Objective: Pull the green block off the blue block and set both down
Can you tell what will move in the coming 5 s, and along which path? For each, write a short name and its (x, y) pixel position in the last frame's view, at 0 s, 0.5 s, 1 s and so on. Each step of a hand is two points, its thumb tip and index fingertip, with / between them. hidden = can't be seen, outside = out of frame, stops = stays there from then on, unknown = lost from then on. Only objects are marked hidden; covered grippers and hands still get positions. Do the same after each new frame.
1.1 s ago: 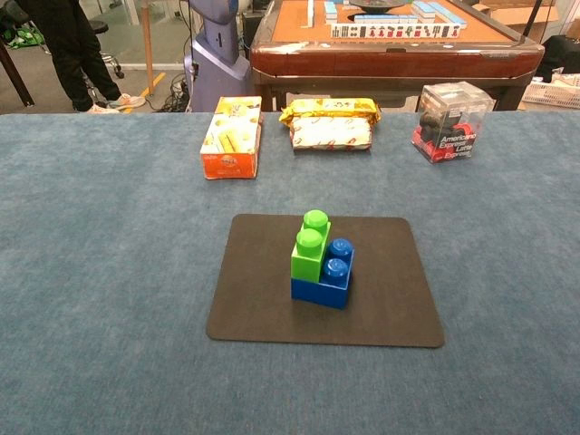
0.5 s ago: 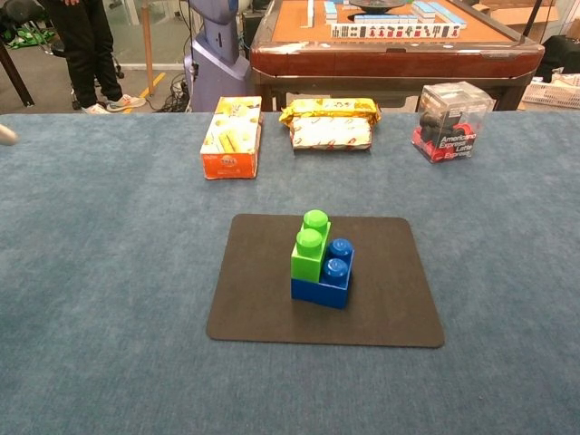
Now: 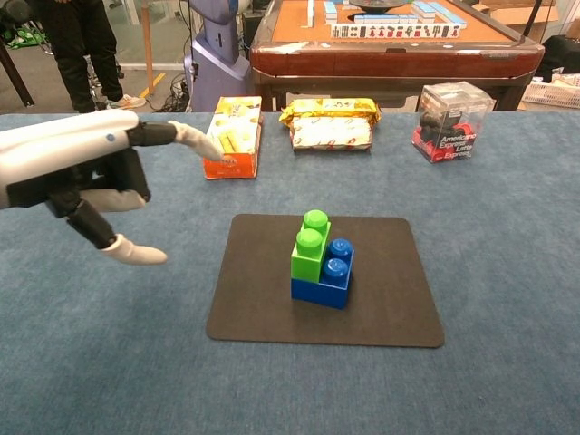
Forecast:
green block: (311, 247) (311, 247) (311, 247) (311, 247) (311, 247) (311, 247) (311, 248) (312, 250) (305, 233) (276, 170) (258, 121)
blue block: (323, 273) (323, 273) (323, 273) (323, 273) (323, 273) (323, 273) (323, 274) (323, 276) (321, 260) (301, 192) (291, 139)
left robot hand: (166, 258)/(221, 158) (275, 264)/(328, 168) (314, 267)/(361, 187) (317, 270)/(357, 201) (310, 270)/(343, 210) (307, 272)/(334, 221) (307, 276)/(330, 227) (306, 281)/(329, 230) (304, 266)/(320, 214) (286, 197)/(286, 158) (276, 140)/(256, 100)
right robot hand: outside outside outside outside outside outside outside outside outside (578, 145)/(541, 65) (441, 117)/(405, 45)

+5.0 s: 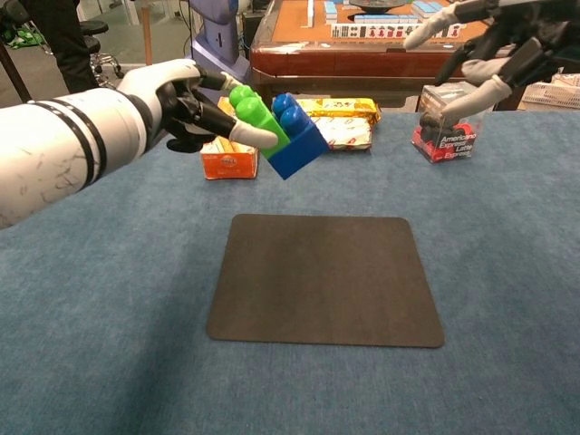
green block: (258, 121) (251, 118) (246, 105) (246, 110) (247, 115) (240, 122) (235, 163) (257, 233) (282, 249) stops
blue block: (291, 139) (285, 134) (282, 122) (283, 126) (285, 129) (297, 135) (328, 170) (356, 265) (371, 339) (383, 354) (383, 354)
left robot hand: (276, 140)/(256, 100) (270, 134)/(244, 95) (266, 121)/(236, 83) (266, 126)/(238, 87) (266, 131)/(238, 92) (257, 137)/(232, 101) (248, 181)/(233, 142) (248, 251)/(246, 185) (213, 228)/(215, 143) (113, 193)/(124, 103) outside
right robot hand: (441, 117)/(405, 45) (374, 97)/(345, 29) (340, 128)/(314, 69) (314, 127)/(299, 73) (304, 136)/(295, 101) (316, 139)/(304, 107) (351, 173)/(333, 139) (390, 210)/(358, 152) (452, 184)/(411, 99) (543, 168)/(512, 73) outside

